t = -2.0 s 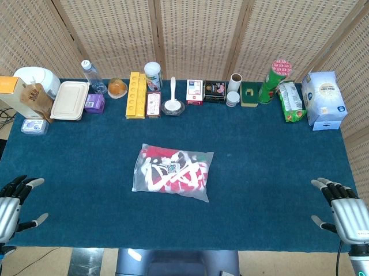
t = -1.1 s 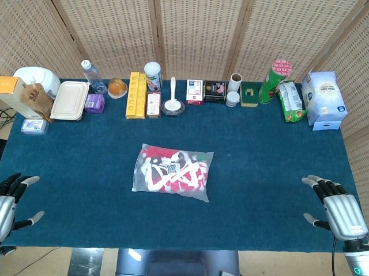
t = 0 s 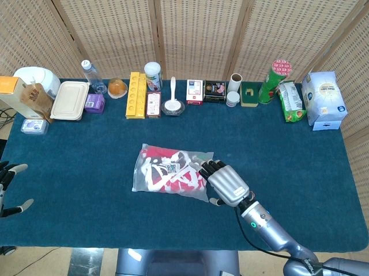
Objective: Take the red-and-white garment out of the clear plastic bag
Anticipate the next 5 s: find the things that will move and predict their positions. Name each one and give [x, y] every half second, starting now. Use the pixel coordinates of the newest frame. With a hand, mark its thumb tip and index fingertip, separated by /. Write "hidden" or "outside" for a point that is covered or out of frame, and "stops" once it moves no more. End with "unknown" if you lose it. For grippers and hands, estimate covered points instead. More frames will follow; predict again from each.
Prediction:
clear plastic bag: [172, 172] [172, 172] [172, 172] [174, 164] [175, 164] [176, 164] [176, 165] [177, 171] [187, 180] [185, 194] [178, 205]
red-and-white garment: [174, 171] [174, 171] [174, 171] [174, 164] [175, 164] [176, 164] [175, 165] [176, 171] [186, 178] [183, 192] [176, 204]
left robot hand: [33, 200]/[27, 166] [24, 202]/[17, 167] [18, 205]/[9, 171] [17, 204]/[9, 170] [13, 205]/[3, 171] [8, 206]/[0, 172] [6, 207]/[0, 173] [10, 207]/[2, 172] [25, 201]/[21, 168] [58, 193]/[64, 167] [92, 191]/[104, 172]
right robot hand: [210, 200]/[190, 164] [188, 200]/[165, 166] [183, 190]/[165, 160] [186, 171]/[170, 143] [182, 172]/[166, 149] [179, 171]/[163, 151] [176, 173]/[161, 155] [177, 177]/[164, 160] [190, 185]/[178, 166] [190, 199]/[175, 180] [185, 209]/[169, 191]

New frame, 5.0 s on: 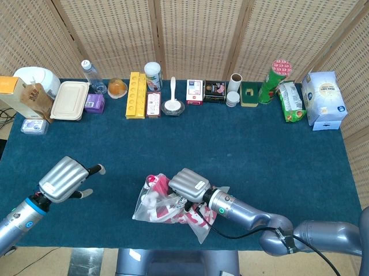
clear plastic bag: [178, 205] [173, 208] [171, 208] [169, 208] [167, 207] [167, 208] [165, 205] [164, 203] [165, 191] [167, 184] [169, 181]
red-and-white garment: [176, 204] [172, 206] [170, 206] [169, 206] [167, 205] [167, 206] [165, 204] [164, 201] [165, 190] [167, 183] [169, 180]
left robot hand: [92, 191]/[104, 172] [115, 200]/[126, 184] [125, 206]/[139, 190] [133, 206]/[145, 189] [132, 202]/[146, 187] [131, 199]/[144, 186] [131, 195]/[140, 181] [130, 193]/[137, 179] [135, 187]/[141, 173] [139, 180]/[147, 167] [141, 176]/[150, 163]
right robot hand: [185, 209]/[169, 191] [180, 212]/[164, 194] [178, 212]/[161, 194] [176, 213]/[160, 194] [174, 212]/[158, 194] [174, 213]/[156, 194] [173, 212]/[157, 193] [172, 209]/[156, 192] [175, 198]/[160, 180] [183, 190]/[164, 165] [194, 187]/[167, 154]

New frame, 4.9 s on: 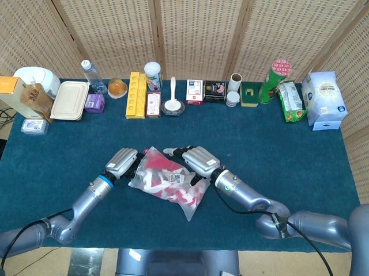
right robot hand: [191, 185]/[164, 151] [206, 192]/[181, 167] [219, 198]/[205, 183] [208, 210]/[196, 213] [198, 212]/[187, 217] [190, 213]/[176, 219] [192, 212]/[181, 217] [192, 212]/[181, 216] [191, 212]/[179, 215] [188, 210]/[180, 213] [187, 209]/[182, 211]

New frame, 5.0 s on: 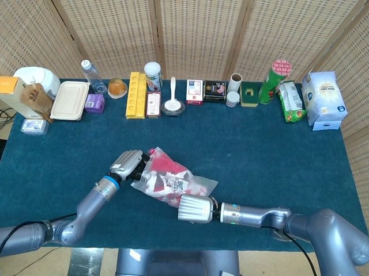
clear plastic bag: [173, 183] [176, 185] [179, 185] [179, 185] [175, 185] [172, 180] [180, 175] [196, 171] [210, 170] [219, 163] [212, 158]
red-and-white garment: [173, 181] [176, 183] [179, 183] [179, 183] [175, 183] [172, 178] [169, 173] [152, 167] [135, 162] [133, 173] [130, 179]
left robot hand: [145, 178]/[153, 164] [148, 179]/[156, 165] [152, 179]/[160, 165] [151, 179]/[160, 165] [149, 177]/[157, 164] [145, 172]/[151, 160] [133, 166]/[135, 153] [115, 159]/[117, 145] [99, 153]/[100, 138] [98, 163]/[103, 147] [90, 168]/[92, 129]
right robot hand: [187, 209]/[182, 211] [188, 212]/[177, 216] [187, 212]/[174, 216] [186, 212]/[174, 216] [184, 212]/[174, 215] [187, 206]/[180, 210] [209, 190]/[204, 194] [226, 180]/[222, 184] [241, 173]/[236, 177] [251, 167]/[245, 171] [251, 167]/[242, 162]

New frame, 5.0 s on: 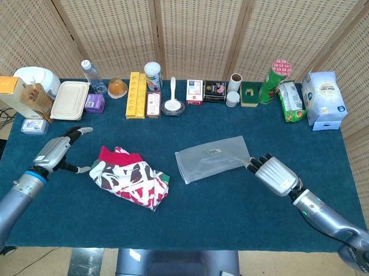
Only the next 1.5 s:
clear plastic bag: [212, 158] [214, 165] [214, 168] [214, 168]
left robot hand: [90, 168]/[92, 129] [68, 170]/[63, 131] [47, 183]/[38, 146] [35, 201]/[27, 167]
right robot hand: [251, 167]/[242, 162] [271, 173]/[261, 156] [291, 180]/[286, 160] [304, 184]/[307, 171]

